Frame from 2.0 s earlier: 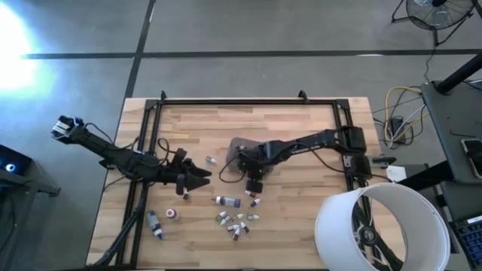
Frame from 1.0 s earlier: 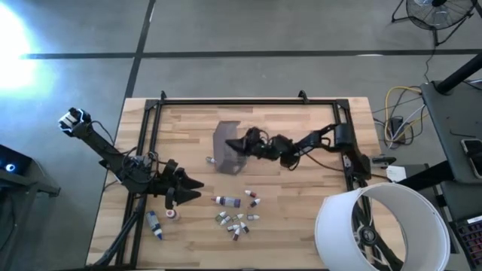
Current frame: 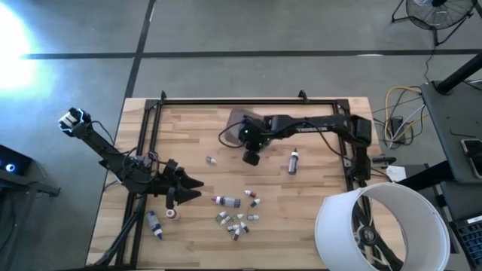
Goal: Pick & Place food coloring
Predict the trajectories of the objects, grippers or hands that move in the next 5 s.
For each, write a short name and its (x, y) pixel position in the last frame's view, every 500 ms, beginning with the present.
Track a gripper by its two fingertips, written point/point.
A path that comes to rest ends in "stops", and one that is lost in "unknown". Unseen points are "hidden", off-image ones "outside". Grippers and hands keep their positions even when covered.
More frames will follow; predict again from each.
translucent gray plastic container: (247, 129) (255, 137) stops
black-capped food coloring bottle: (293, 162) (296, 163) (294, 163) (294, 163) (295, 163) (293, 158) hidden (271, 133) (269, 138) (267, 143) (265, 146)
robot's right gripper: (248, 148)/(248, 148) (255, 154)/(257, 146) (280, 144)/(291, 141) (290, 156)/(300, 156) (290, 156)/(300, 157) (292, 156)/(296, 156) (287, 120)/(292, 119) (267, 125)/(272, 123) (265, 135)/(269, 133) (263, 139)/(268, 136) (262, 144)/(267, 141)

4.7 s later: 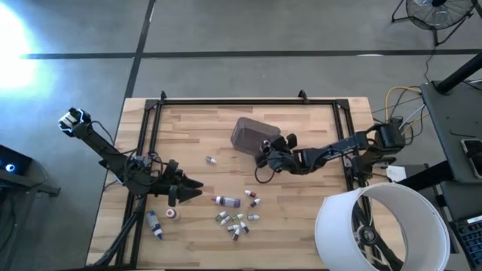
robot's left gripper: (203, 185)/(203, 192) (203, 185)/(203, 192) (203, 185)/(203, 192) (205, 177)/(206, 182) (205, 187)/(207, 192) (194, 203)/(197, 213) (202, 207)/(205, 219) (205, 207)/(209, 218) (202, 199)/(205, 211) (170, 212)/(172, 225) (164, 207)/(164, 221)
robot's right gripper: (262, 142)/(267, 139) (261, 144)/(266, 140) (265, 141)/(274, 135) (269, 126)/(277, 121) (263, 144)/(270, 138) (262, 165)/(266, 156) (262, 168)/(266, 160) (262, 166)/(267, 157) (263, 165)/(268, 156) stops

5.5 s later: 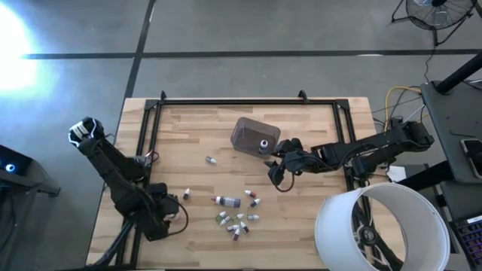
robot's left gripper: (171, 208)/(171, 221) (172, 208)/(173, 220) (172, 210)/(172, 217) (172, 212)/(172, 217) (171, 204)/(172, 208) (204, 157)/(205, 160) (239, 128)/(240, 131) (260, 126)/(261, 129) (255, 139)/(255, 142) (238, 137)/(238, 140) (231, 142)/(232, 145)
robot's right gripper: (265, 162)/(271, 154) (265, 161)/(272, 153) (266, 161)/(272, 154) (267, 162)/(273, 155) (267, 152)/(274, 146) (278, 146)/(285, 140) (279, 148)/(286, 142) (292, 150)/(298, 143) stops

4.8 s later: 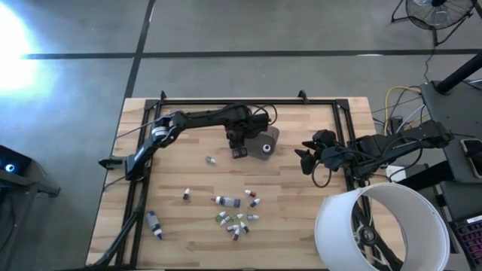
robot's left gripper: (233, 139)/(233, 142) (232, 145)/(232, 148) (231, 131)/(232, 134) (233, 132)/(234, 137) (231, 126)/(233, 133) (234, 141)/(234, 148) (230, 148)/(231, 156) (232, 150)/(233, 158) stops

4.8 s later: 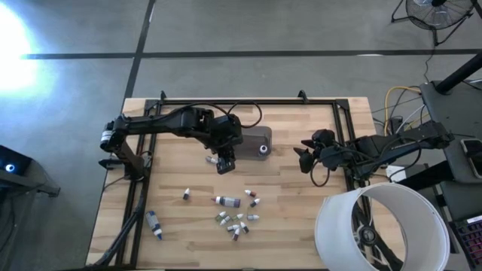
blue-capped food coloring bottle: (154, 224) (154, 224) (154, 224) (154, 224) (154, 224) (154, 224) (154, 224) (154, 221) (153, 215) (152, 209) (157, 202)
robot's left gripper: (233, 151)/(235, 159) (233, 151)/(235, 159) (225, 157)/(226, 165) (175, 205)/(172, 214) (162, 235)/(157, 243) (164, 229)/(159, 236) (159, 230)/(154, 236) (160, 228)/(155, 233) (155, 226)/(151, 230) (156, 217)/(152, 222) (168, 202)/(166, 205)

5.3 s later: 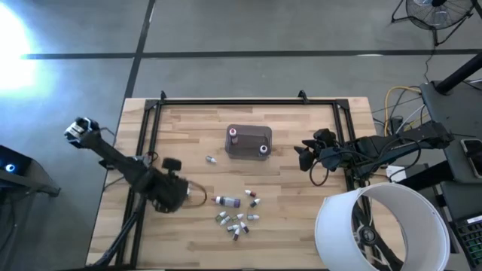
blue-capped food coloring bottle: hidden hidden hidden hidden hidden hidden (198, 163) (204, 168) (208, 173) stops
robot's left gripper: (178, 186)/(178, 187) (175, 192)/(174, 196) (174, 196)/(171, 203) (171, 197)/(168, 204) (169, 197)/(167, 201) (193, 169)/(194, 172) (201, 158)/(203, 160) (205, 163)/(208, 166) (207, 166)/(211, 170) (209, 168)/(213, 174) (202, 171)/(206, 178)

